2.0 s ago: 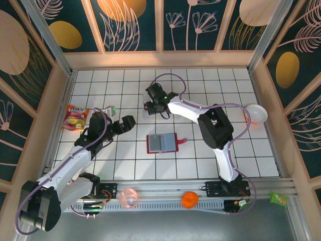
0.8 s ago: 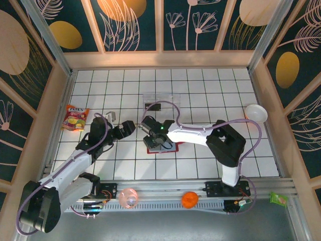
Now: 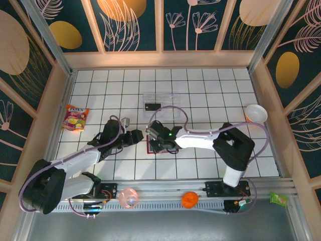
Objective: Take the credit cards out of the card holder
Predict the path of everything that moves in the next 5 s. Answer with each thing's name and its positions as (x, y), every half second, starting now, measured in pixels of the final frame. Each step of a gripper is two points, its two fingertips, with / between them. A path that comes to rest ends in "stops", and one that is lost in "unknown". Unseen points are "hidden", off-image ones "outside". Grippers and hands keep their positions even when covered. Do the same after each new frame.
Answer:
robot's left gripper: (136, 137)/(143, 135) (149, 139)/(149, 139) (150, 143)/(150, 143) (151, 141)/(151, 141) (170, 144)/(173, 144) (151, 137)/(155, 137) (148, 143)/(151, 143) stops
robot's right gripper: (155, 144)/(155, 144) (155, 146)/(155, 146) (157, 145)/(157, 145) (175, 140)/(183, 140) (185, 136)/(190, 137) (163, 139)/(168, 139) (154, 146)/(158, 146) (157, 145)/(160, 145) (158, 143)/(161, 143) stops

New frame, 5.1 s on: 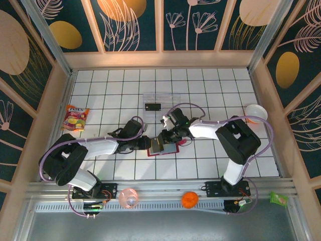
black credit card 1: (158, 145) (163, 144) (165, 144) (166, 144) (163, 132) (161, 120) (155, 106) (153, 102) (153, 106) stops
robot's left gripper: (148, 144)/(150, 144) (148, 144)/(150, 144) (148, 143)/(150, 143) (148, 143)/(150, 143) (149, 143)/(151, 143) (149, 141)/(152, 141) (142, 132)/(149, 132) (133, 133)/(140, 130) (132, 136)/(139, 133) stops
robot's right gripper: (159, 142)/(162, 142) (165, 142)/(165, 142) (167, 140)/(167, 140) (167, 141)/(168, 141) (166, 143)/(166, 143) (163, 122)/(163, 122) (155, 101)/(155, 100) (152, 101)/(152, 100) (150, 105)/(150, 105) stops

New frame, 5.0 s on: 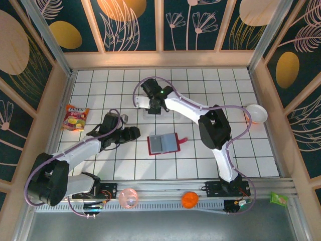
robot's left gripper: (132, 136)/(139, 133) (133, 136)/(140, 133) (133, 137)/(140, 134) (132, 135)/(140, 132) (129, 134)/(139, 130) (127, 136)/(137, 132) (129, 137)/(137, 134) (136, 140)/(143, 138) (131, 139)/(139, 136) (137, 142)/(142, 140) (143, 146)/(146, 145)
robot's right gripper: (151, 107)/(151, 107) (152, 109)/(152, 109) (150, 108)/(150, 103) (142, 95)/(145, 90) (155, 116)/(161, 114) (152, 147)/(157, 144) (154, 147)/(155, 147) (153, 144)/(156, 142) (150, 149)/(156, 145) (152, 147)/(153, 147) (150, 146)/(150, 146)

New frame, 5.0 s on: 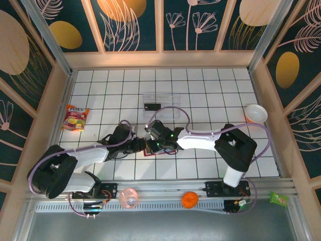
robot's left gripper: (143, 146)/(146, 145) (144, 146)/(145, 145) (144, 145)/(146, 145) (144, 140)/(148, 140) (144, 141)/(147, 141) (145, 141)/(147, 141) (144, 143)/(147, 142) (144, 143)/(147, 142) (144, 143)/(146, 142) (145, 139)/(147, 139) (148, 143)/(148, 143)
robot's right gripper: (150, 146)/(150, 146) (155, 145)/(159, 143) (173, 142)/(181, 141) (158, 140)/(159, 140) (168, 150)/(168, 150) (154, 141)/(156, 141) (152, 144)/(155, 144) (154, 145)/(156, 145) (155, 146)/(158, 146) (156, 142)/(160, 142) (156, 141)/(160, 141)

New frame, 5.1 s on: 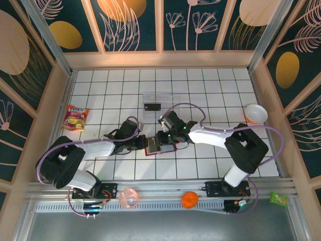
black credit card 2: (154, 145) (154, 145) (154, 145) (161, 144) (162, 144) (161, 140) (161, 129) (159, 116) (151, 106) stops
robot's left gripper: (147, 143)/(147, 143) (147, 143)/(147, 143) (147, 143)/(147, 143) (147, 143)/(147, 143) (147, 142)/(147, 142) (148, 142)/(148, 142) (148, 142)/(148, 142) (145, 138)/(151, 137) (132, 135)/(146, 132) (124, 138)/(138, 134) (123, 141)/(138, 135)
robot's right gripper: (156, 142)/(160, 141) (157, 141)/(160, 141) (158, 144)/(159, 144) (164, 143)/(164, 143) (166, 142)/(166, 142) (163, 143)/(165, 143) (165, 137)/(165, 137) (161, 112)/(161, 112) (152, 107)/(152, 107) (151, 104)/(151, 103) (152, 103)/(152, 103)

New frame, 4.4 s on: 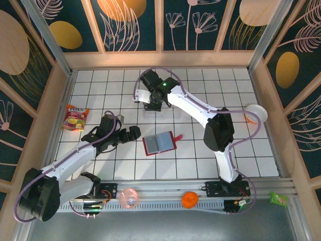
robot's left gripper: (124, 137)/(139, 132) (123, 140)/(138, 135) (123, 141)/(138, 136) (123, 141)/(138, 136) (124, 140)/(138, 135) (123, 137)/(137, 131) (120, 141)/(134, 135) (120, 142)/(133, 136) (125, 141)/(134, 137) (139, 144)/(141, 143) (141, 145)/(141, 145)
robot's right gripper: (151, 104)/(151, 104) (151, 103)/(151, 103) (153, 105)/(153, 105) (153, 107)/(153, 106) (146, 102)/(147, 97) (148, 105)/(152, 101) (148, 150)/(152, 146) (148, 152)/(153, 148) (148, 151)/(148, 151) (147, 148)/(147, 148) (149, 149)/(149, 149)

